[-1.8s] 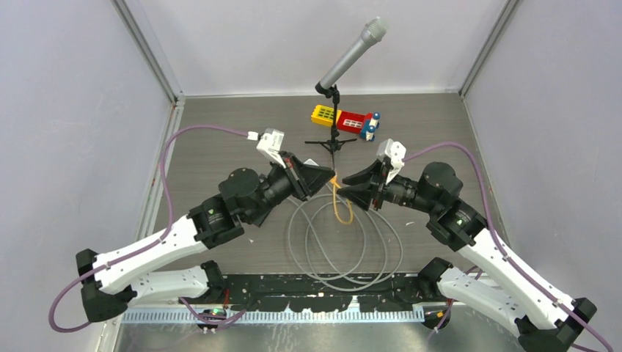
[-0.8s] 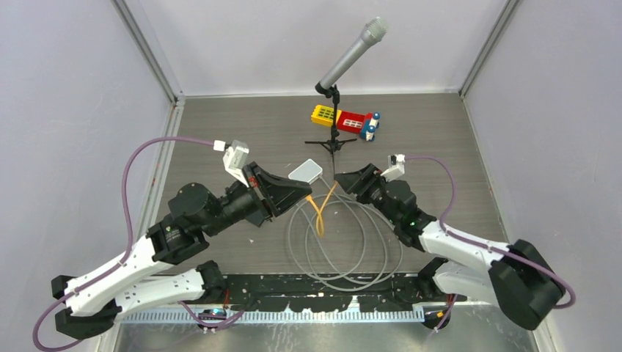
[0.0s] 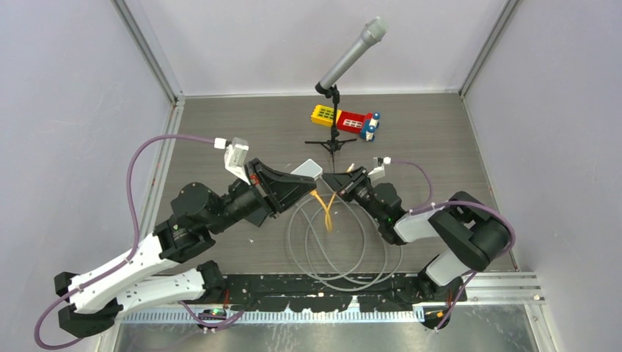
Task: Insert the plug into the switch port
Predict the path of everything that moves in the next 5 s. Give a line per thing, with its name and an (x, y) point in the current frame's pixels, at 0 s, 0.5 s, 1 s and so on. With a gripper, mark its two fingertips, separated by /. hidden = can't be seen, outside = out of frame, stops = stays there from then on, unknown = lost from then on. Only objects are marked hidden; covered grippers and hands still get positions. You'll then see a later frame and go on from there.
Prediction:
orange network cable: (329, 201) (331, 216) (335, 239) (340, 251) (355, 260) (340, 265) (341, 266) (337, 272) stops
robot's left gripper: (314, 180)/(315, 181) (309, 202)/(310, 203) (309, 212)/(309, 214) (306, 219)/(306, 221) (298, 206)/(304, 227) (315, 197)/(322, 212) (323, 203)/(324, 205) (321, 203)/(321, 205) (325, 212)/(325, 214) (319, 209)/(318, 211) (319, 209)/(319, 211)
robot's right gripper: (323, 175)/(324, 176) (323, 172)/(325, 171) (321, 208)/(322, 205) (320, 218)/(321, 214) (321, 214)/(322, 211) (316, 216)/(317, 213) (314, 217)/(315, 214) (315, 236)/(320, 214) (321, 233)/(323, 218) (319, 228)/(320, 220) (322, 223)/(323, 215)

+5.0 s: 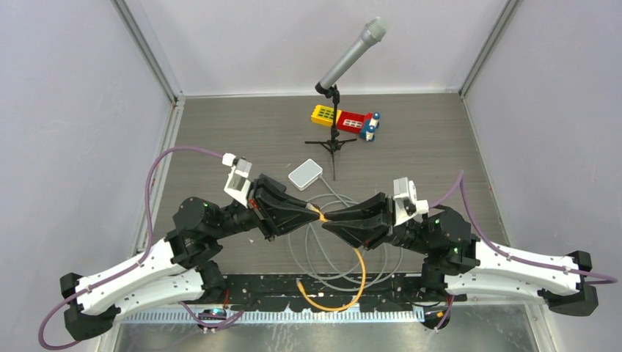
orange network cable: (337, 271) (337, 271) (355, 255) (364, 244) (351, 240) (331, 235) (323, 230) (320, 228) (316, 219) stops
robot's left gripper: (319, 209)/(319, 211) (319, 208)/(319, 210) (292, 193)/(294, 222) (278, 194)/(287, 218) (245, 183)/(265, 190) (231, 182)/(259, 183) (267, 163)/(289, 161) (283, 155)/(300, 155) (291, 162)/(305, 162) (294, 166)/(306, 166) (297, 169)/(308, 169)
robot's right gripper: (322, 223)/(323, 215) (320, 219)/(320, 219) (340, 208)/(340, 208) (340, 202)/(340, 202) (307, 192)/(307, 192) (315, 208)/(315, 208) (330, 200)/(330, 200) (328, 193)/(328, 193) (324, 184)/(324, 184) (324, 192)/(324, 192) (325, 192)/(325, 192)

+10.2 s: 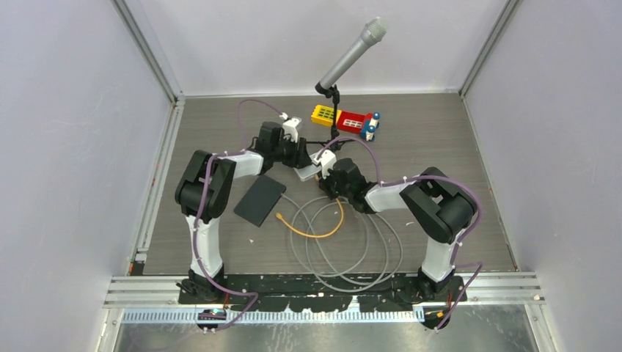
orange network cable: (317, 215) (316, 214) (318, 214) (325, 217) (336, 227) (337, 231) (337, 231) (337, 231) (338, 228) (339, 224) (340, 220)
small white box: (310, 166) (310, 165) (312, 167) (316, 174) (321, 185) stops
robot's left gripper: (306, 160)/(314, 163) (309, 159)/(316, 162) (309, 161)/(316, 164) (312, 168)/(320, 171) (317, 182)/(327, 185) (310, 174)/(322, 177) (288, 173)/(302, 174) (270, 191)/(286, 191) (268, 193)/(285, 193) (265, 193)/(282, 193) (264, 188)/(278, 185)
robot's right gripper: (321, 185)/(321, 185) (322, 183)/(322, 183) (324, 184)/(324, 184) (328, 187)/(331, 185) (329, 198)/(339, 189) (331, 196)/(341, 186) (309, 227)/(314, 217) (306, 237)/(311, 230) (308, 241)/(312, 235) (313, 232)/(313, 232) (328, 225)/(328, 225)

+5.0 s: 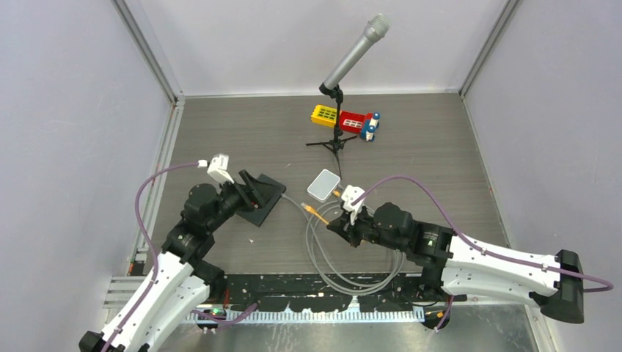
robot's left gripper: (264, 188)/(278, 185) (275, 181)/(282, 176) (295, 163)/(296, 165) (326, 185)/(328, 190) (330, 187)/(330, 188) (318, 181)/(318, 181) stops
robot's right gripper: (328, 225)/(328, 225) (333, 211)/(333, 211) (338, 208)/(338, 208) (338, 207)/(338, 207) (338, 209)/(339, 208) (321, 210)/(334, 193) (314, 201)/(324, 187) (314, 193)/(320, 184) stops

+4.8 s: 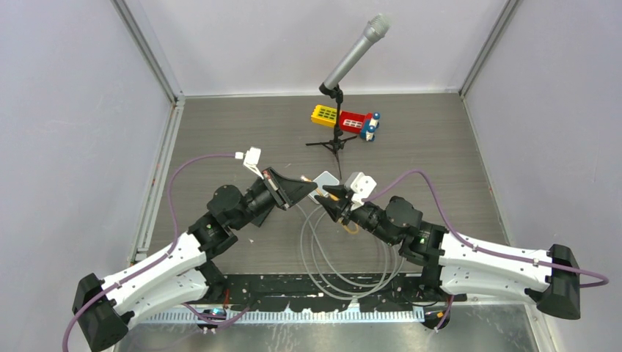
orange network cable: (339, 210) (339, 210) (341, 211) (340, 218) (329, 226) (325, 227) stops
robot's left gripper: (315, 183)/(315, 183) (315, 183)/(315, 183) (306, 183)/(317, 184) (246, 169)/(267, 160) (234, 194)/(255, 183) (236, 194)/(256, 185) (242, 192)/(261, 185) (243, 193)/(260, 187) (246, 192)/(260, 186) stops
robot's right gripper: (315, 195)/(322, 187) (316, 193)/(320, 187) (319, 191)/(319, 191) (318, 197)/(318, 197) (291, 218)/(291, 218) (284, 216)/(284, 216) (289, 215)/(289, 215) (287, 216)/(287, 216) (285, 216)/(285, 216) stops

